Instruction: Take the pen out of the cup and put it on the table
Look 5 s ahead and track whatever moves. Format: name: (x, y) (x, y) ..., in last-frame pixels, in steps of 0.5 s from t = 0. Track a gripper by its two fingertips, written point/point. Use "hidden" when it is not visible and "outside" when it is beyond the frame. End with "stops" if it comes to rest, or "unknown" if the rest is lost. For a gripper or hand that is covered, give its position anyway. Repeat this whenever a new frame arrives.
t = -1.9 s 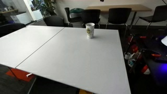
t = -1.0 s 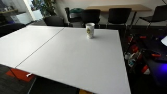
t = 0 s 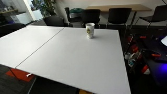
gripper: outside outside (102, 3)/outside (99, 10)/(90, 8) (99, 16)/(89, 15) (98, 16)/(89, 15) (97, 16)/(89, 15) (98, 17)/(89, 16) (97, 19)/(92, 19) (94, 22)/(90, 21) (91, 24)/(88, 23)

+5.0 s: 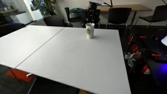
gripper: (91, 24)/(88, 23) (90, 25)/(87, 25) (90, 27)/(87, 26) (90, 27)/(87, 27) (91, 28)/(88, 27) (91, 26)/(88, 26) (91, 25)/(88, 25) (91, 26)/(88, 26) (92, 27)/(89, 27) (91, 28)/(88, 28) (90, 28)/(89, 28)

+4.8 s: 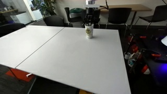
black and grey marker pen: hidden hidden hidden (87, 25) (87, 22) (87, 19) (86, 20) (84, 23) (79, 29) (74, 35) (73, 41)
gripper: (90, 28)/(89, 28) (90, 28)/(89, 28) (90, 26)/(88, 26) (89, 22)/(87, 22) (89, 19)/(87, 18) (89, 16)/(87, 15) (89, 18)/(87, 18) (86, 21)/(84, 21) (81, 28)/(79, 28) (75, 33)/(73, 33) (75, 32)/(69, 33)

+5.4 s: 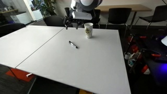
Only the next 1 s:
gripper: (76, 29)/(67, 29) (78, 25)/(69, 24) (82, 22)/(73, 21)

